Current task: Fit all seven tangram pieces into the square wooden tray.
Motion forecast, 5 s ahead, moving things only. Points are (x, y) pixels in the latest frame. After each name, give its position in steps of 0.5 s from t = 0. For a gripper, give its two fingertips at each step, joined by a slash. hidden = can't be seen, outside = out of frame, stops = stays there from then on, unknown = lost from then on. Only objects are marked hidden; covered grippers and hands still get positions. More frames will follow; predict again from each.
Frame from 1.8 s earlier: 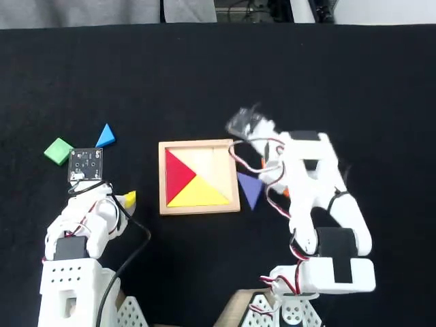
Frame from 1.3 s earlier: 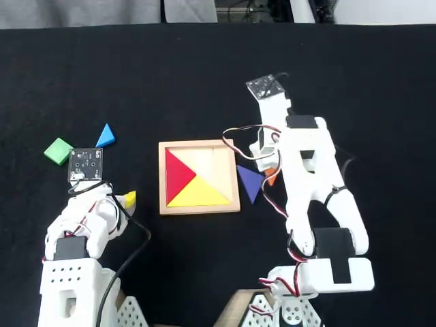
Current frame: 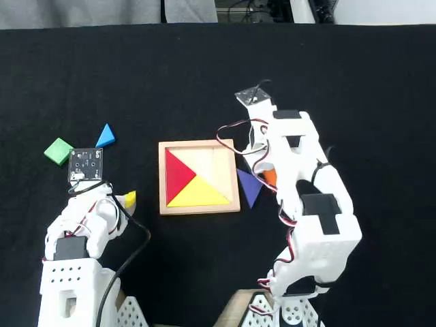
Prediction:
orange parallelogram: (272, 173) (285, 173) (283, 171) (284, 174) (285, 174) (286, 174) (286, 174) hidden hidden (278, 170) (278, 175)
right gripper: (262, 174)/(282, 166) (275, 173)/(294, 164) (270, 175)/(290, 164) (273, 175)/(292, 165) (276, 177)/(293, 165) (278, 179)/(294, 165) (278, 178)/(293, 163) (278, 178)/(293, 163) (278, 178)/(292, 163) (275, 177)/(287, 162) (276, 183)/(285, 167)

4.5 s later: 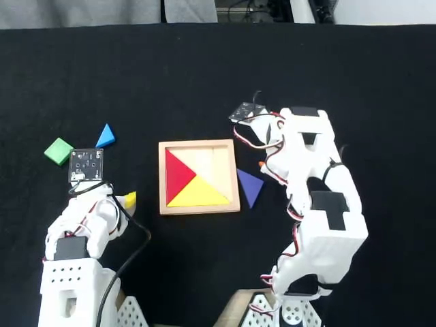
orange parallelogram: (278, 170) (278, 175) (277, 177) (278, 178) (279, 181) (279, 179) (276, 165) (266, 160) (267, 157) (267, 156) (265, 152)
right gripper: (275, 177)/(287, 162) (276, 183)/(285, 167) (276, 186)/(282, 168) (277, 187)/(283, 169) (279, 189)/(285, 171) (277, 187)/(285, 170) (269, 169)/(285, 158) (257, 162)/(276, 152) (259, 158)/(277, 149) (257, 158)/(276, 147) (254, 160)/(272, 146)

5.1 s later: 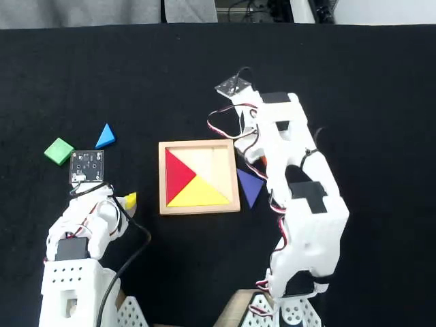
orange parallelogram: (265, 151) hidden (268, 148) (269, 147) (272, 144) (275, 141) (259, 152) (238, 167) (221, 179) (222, 180) (226, 182)
right gripper: (253, 160)/(272, 146) (256, 156)/(275, 143) (267, 144)/(286, 133) (262, 152)/(280, 140) (264, 146)/(283, 137) (266, 141)/(286, 134) (250, 151)/(270, 146) (229, 164)/(248, 162) (212, 175)/(231, 174) (212, 176)/(231, 174) (215, 177)/(235, 175)

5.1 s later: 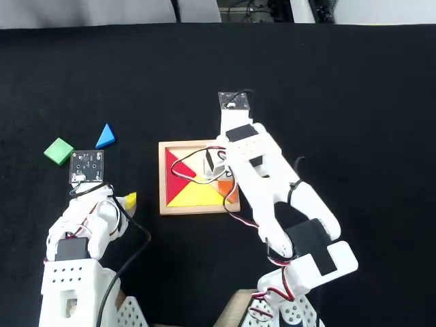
right gripper: (215, 178)/(236, 176) (214, 180)/(234, 177) (213, 182)/(233, 178) (219, 176)/(240, 172) (249, 190)/(272, 181) (242, 195)/(264, 183) (243, 191)/(262, 177) (244, 191)/(262, 177) (236, 179)/(253, 165) (228, 167)/(244, 153) (219, 155)/(235, 141)

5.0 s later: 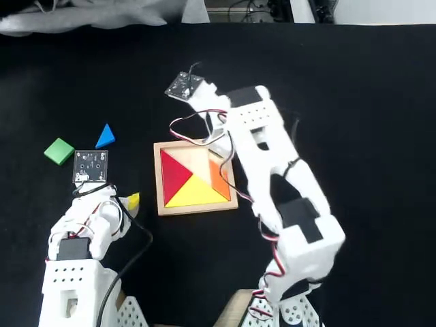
right gripper: (219, 155)/(235, 141) (216, 158)/(232, 143) (214, 160)/(229, 145) (212, 161)/(228, 147) (217, 158)/(233, 144) (222, 155)/(237, 142) (226, 152)/(240, 139) (228, 148)/(243, 136) (199, 170)/(213, 159) (198, 161)/(212, 150) (202, 156)/(215, 144)

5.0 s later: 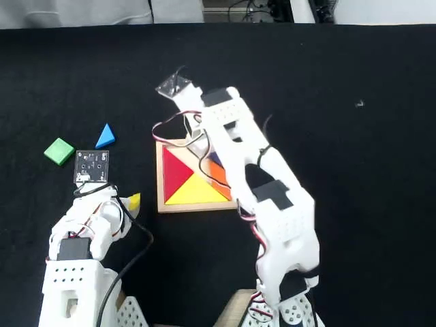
small tan triangle: hidden hidden hidden hidden (96, 193) (96, 193) (96, 193) (94, 194) (121, 180) (166, 171) (205, 173)
left gripper: (89, 200)/(97, 200) (89, 200)/(97, 200) (74, 194)/(83, 193) (63, 190)/(79, 187) (73, 198)/(105, 185) (80, 200)/(108, 183) (81, 197)/(106, 181) (82, 196)/(100, 184) (110, 179)/(127, 172) (157, 169)/(174, 166) (196, 171)/(213, 171)
right gripper: (202, 156)/(215, 144) (230, 154)/(242, 144) (243, 170)/(255, 162) (254, 183)/(266, 177) (254, 183)/(266, 177) (254, 183)/(266, 177) (254, 183)/(266, 177) (254, 183)/(266, 177) (263, 181)/(276, 176) (276, 177)/(289, 175) (283, 176)/(296, 174)

